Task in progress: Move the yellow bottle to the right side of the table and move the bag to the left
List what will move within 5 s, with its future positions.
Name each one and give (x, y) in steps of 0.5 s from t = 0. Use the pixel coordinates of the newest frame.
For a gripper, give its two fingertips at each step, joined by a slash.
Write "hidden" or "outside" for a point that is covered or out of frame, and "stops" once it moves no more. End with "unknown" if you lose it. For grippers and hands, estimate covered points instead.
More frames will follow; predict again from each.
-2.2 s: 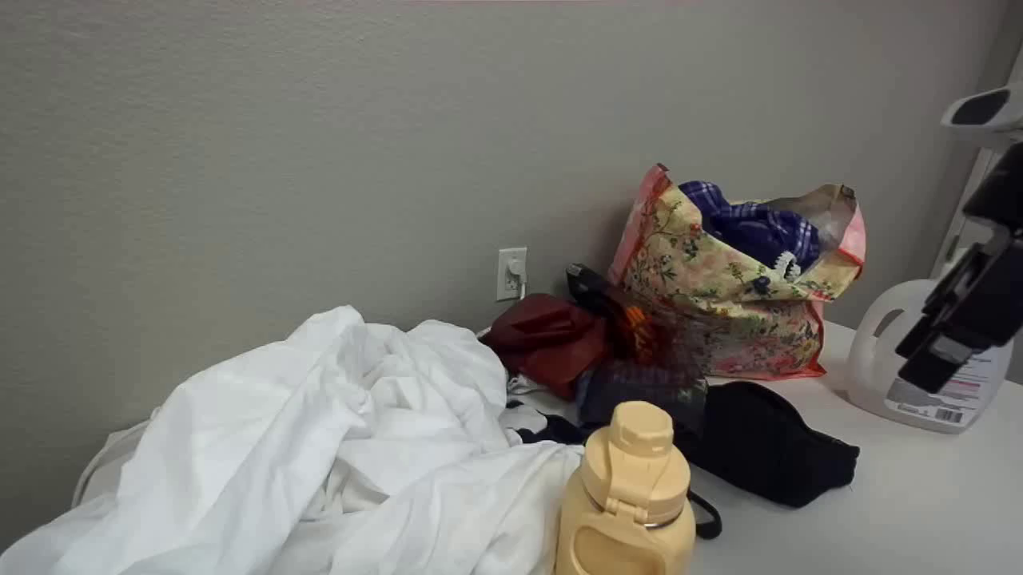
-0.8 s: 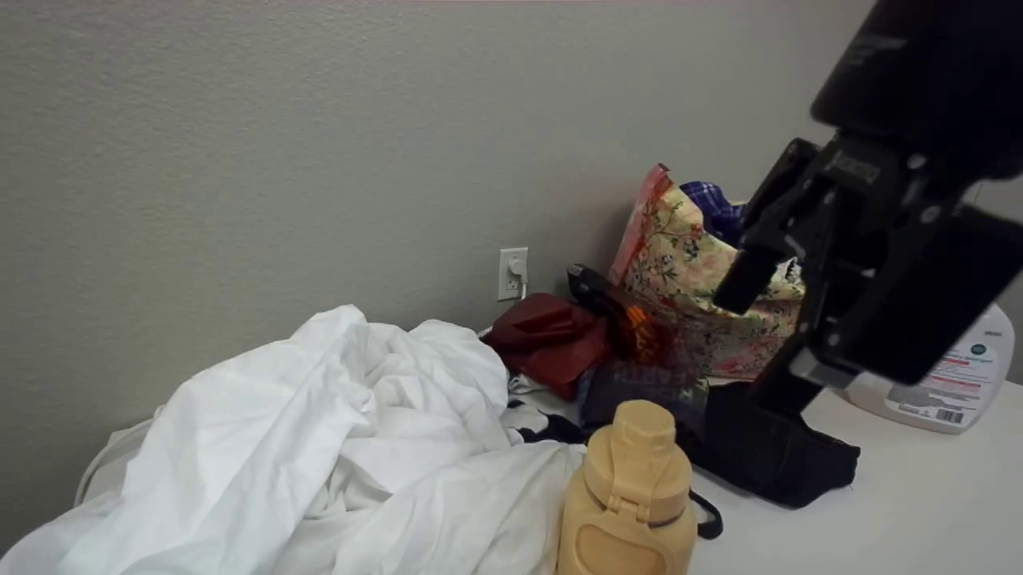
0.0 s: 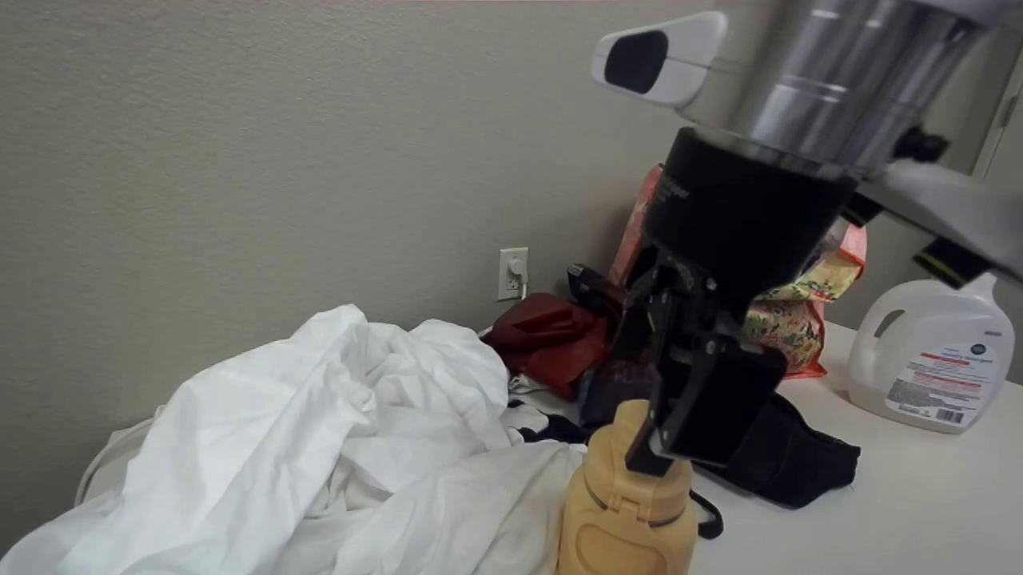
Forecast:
yellow water bottle: (627, 519) (627, 519) (627, 519) (627, 519) (627, 519) (627, 519) (627, 520) (633, 512) (654, 479) (702, 409) (782, 351)
gripper: (621, 360)/(642, 463) (605, 359)/(620, 447) (614, 357)/(629, 440) (651, 373)/(679, 456) (651, 389)/(690, 476) (645, 400)/(683, 487) (641, 420)/(659, 467) (641, 417)/(655, 457) (674, 357)/(677, 382) (733, 295)/(729, 307) (821, 235)/(808, 243)

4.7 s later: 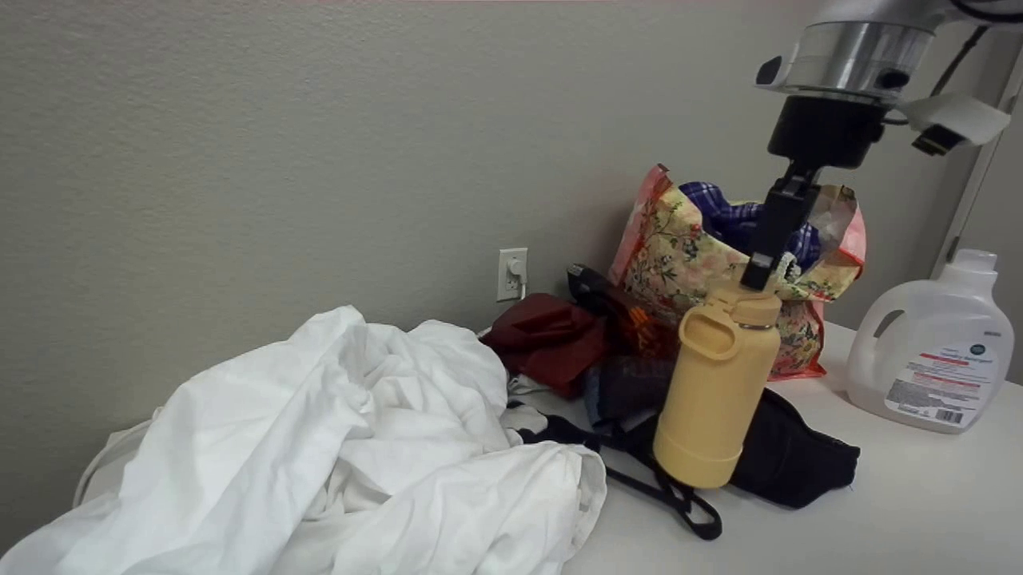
yellow water bottle: (718, 385) (815, 335) (903, 342) (960, 390) (963, 406) (946, 404) (933, 403) stops
gripper: (758, 276)/(751, 286) (857, 220)/(841, 227) (953, 232)/(925, 240) (1021, 294)/(982, 297) outside/(994, 296) (1020, 293)/(977, 290) (995, 319)/(953, 316) (1013, 307)/(937, 306) (1013, 287)/(926, 289) (985, 213)/(902, 220) (889, 153)/(816, 168)

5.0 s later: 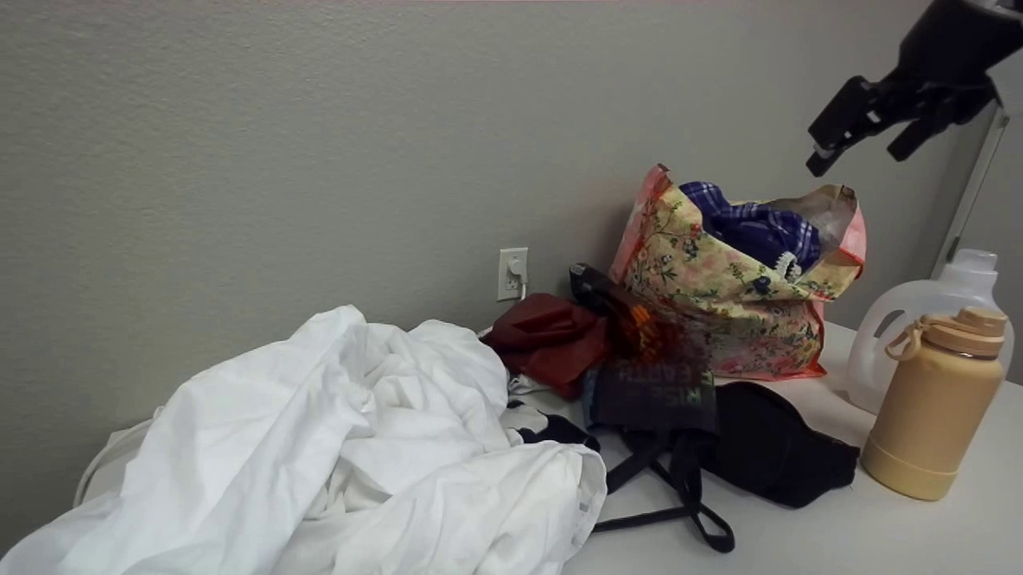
dark tote bag with colorful lettering: (646, 374) (646, 374) (646, 374) (646, 374) (646, 374) (645, 375) (644, 380) (639, 377) (609, 334) (556, 316) (422, 283)
dark red bag: (553, 342) (553, 342) (553, 342) (553, 342) (553, 342) (553, 342) (553, 342) (552, 340) (534, 324) hidden (556, 367)
gripper: (889, 153)/(816, 168) (773, 187)/(714, 204) (710, 254)/(659, 284) (677, 315)/(633, 350) (679, 349)/(639, 383) (679, 382)/(649, 409) (667, 406)/(658, 414) (646, 401)/(645, 402) (611, 302)/(610, 302) (504, 218)/(503, 218) (315, 139)/(314, 139)

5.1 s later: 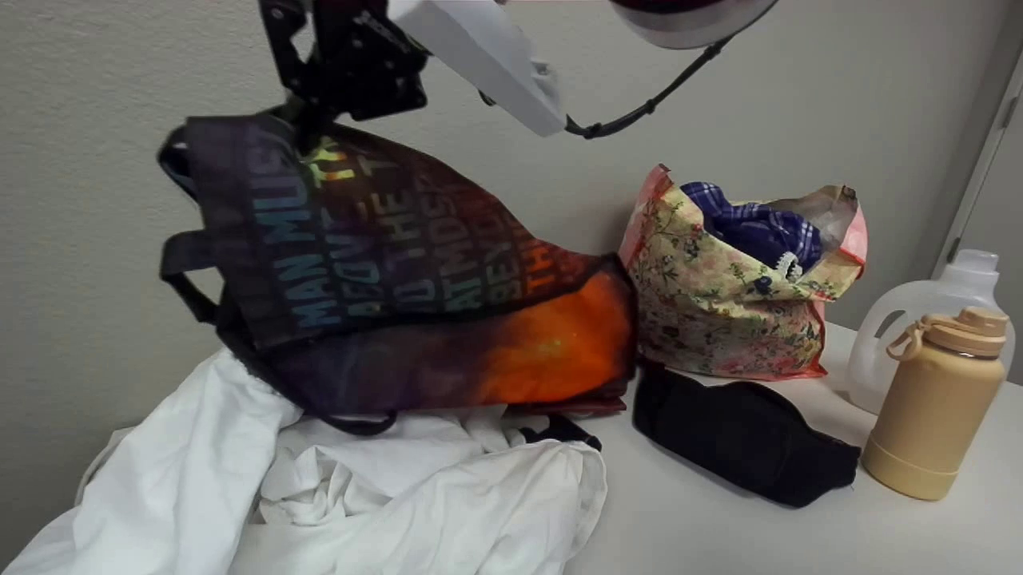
dark tote bag with colorful lettering: (396, 275) (253, 257) (309, 331) (307, 332) (291, 345) (265, 364) stops
dark red bag: (556, 367) (559, 363) (559, 363) (559, 363) (559, 363) (559, 363) (562, 364) (570, 368) (575, 372) stops
gripper: (287, 127)/(285, 126) (127, 90)/(124, 89) (257, 249)/(207, 254) (369, 244)/(293, 262) (463, 198)/(404, 203) (547, 226)/(497, 232) (562, 299)/(514, 311) (561, 356)/(531, 370) (557, 370)/(553, 372) (556, 368)/(554, 370) (563, 319)/(549, 338)

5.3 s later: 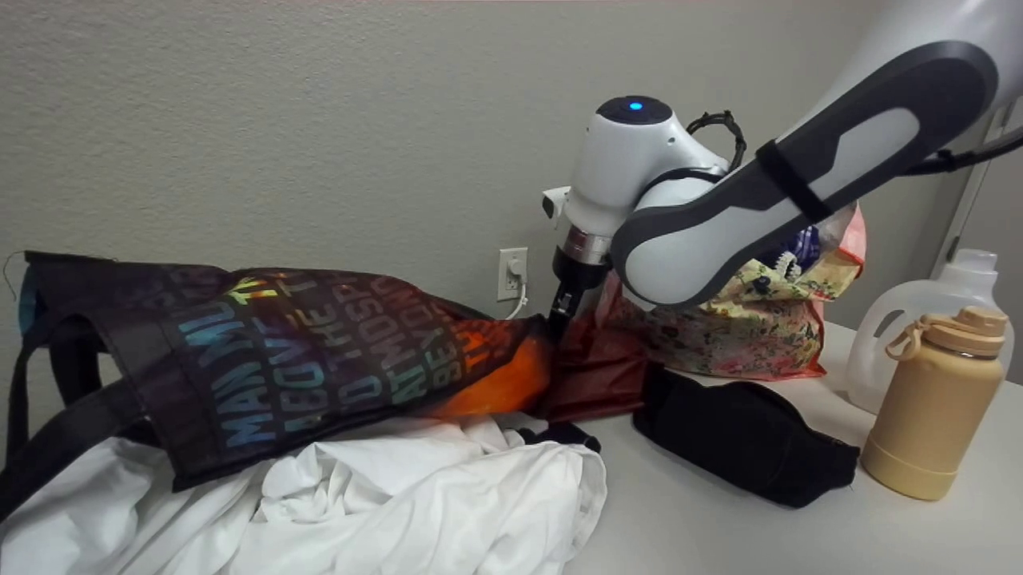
dark tote bag with colorful lettering: (265, 364) (265, 364) (265, 364) (265, 364) (265, 365) (265, 366) (265, 375) (264, 376) (265, 388) stops
dark red bag: (579, 366) (579, 367) (578, 369) (577, 372) (569, 349) (560, 324) (483, 192) (286, 138) (261, 300) (256, 304) (252, 308)
gripper: (568, 305)/(555, 338) (570, 332)/(572, 376) (565, 328)/(558, 374) (564, 359)/(559, 386) (573, 346)/(572, 347) (565, 249)/(564, 250) (498, 102)/(497, 102) outside (344, 68)/(316, 74) (436, 99)/(382, 126) (542, 122)/(493, 149)

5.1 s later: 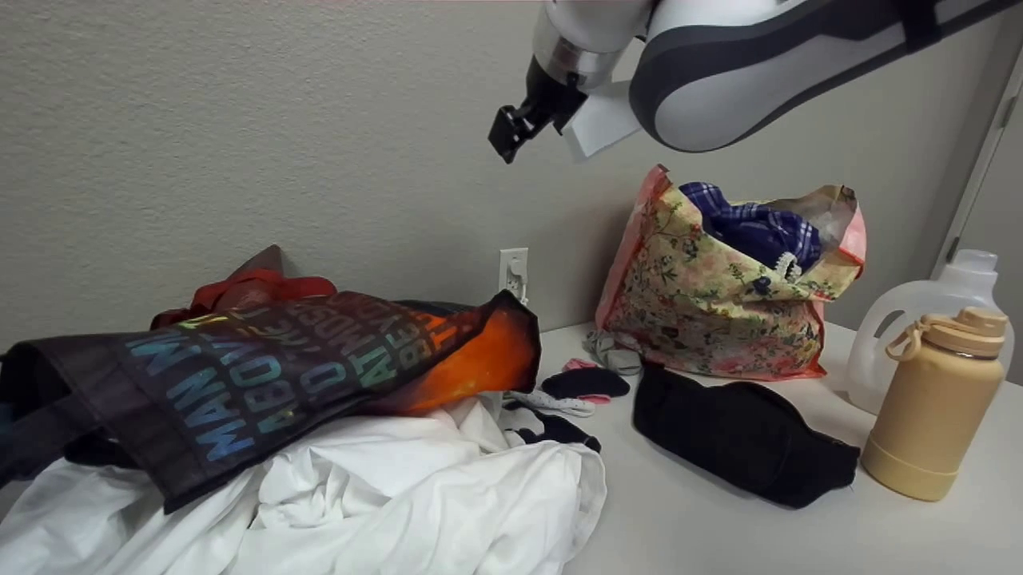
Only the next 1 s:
gripper: (554, 129)/(506, 156) (614, 182)/(573, 209) (636, 195)/(598, 221)

